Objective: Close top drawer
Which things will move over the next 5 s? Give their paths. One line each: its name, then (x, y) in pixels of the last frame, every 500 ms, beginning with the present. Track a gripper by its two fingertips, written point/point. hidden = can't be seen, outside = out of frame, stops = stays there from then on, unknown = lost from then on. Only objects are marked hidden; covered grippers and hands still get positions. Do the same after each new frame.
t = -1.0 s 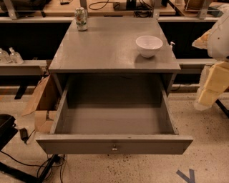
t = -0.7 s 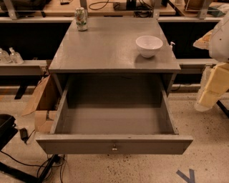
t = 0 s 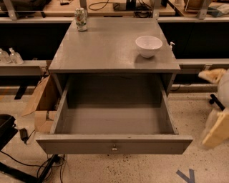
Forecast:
grey top drawer: (114, 114) (114, 114) (114, 114) (114, 114) (114, 114) (114, 114) (114, 112) (115, 107) (115, 100) (115, 99) (115, 94)
robot gripper with yellow fingers: (199, 75)/(203, 147) (186, 120)/(185, 166) (163, 173)/(163, 178) (161, 175)/(160, 179) (158, 177)/(158, 180) (144, 169)/(143, 174) (133, 155)/(133, 160) (132, 153)/(132, 157) (132, 144)/(132, 147) (132, 130)/(132, 133) (131, 122)/(131, 125)

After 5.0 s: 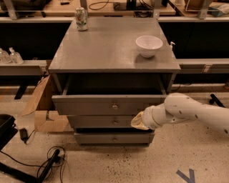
grey top drawer: (115, 94) (115, 92) (115, 91) (115, 90) stops
robot gripper with yellow fingers: (131, 122)/(131, 125) (129, 112)/(129, 114) (127, 105)/(127, 107) (126, 102)/(126, 104) (125, 102)/(125, 104) (125, 101)/(125, 109) (126, 98)/(124, 121) (127, 98)/(124, 121) (127, 98)/(123, 118) (130, 106)/(129, 118) (134, 114)/(135, 118)

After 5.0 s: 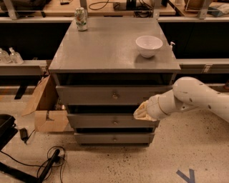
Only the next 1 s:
robot gripper with yellow fingers: (134, 114)/(135, 118) (152, 100)/(154, 104) (175, 85)/(177, 88)

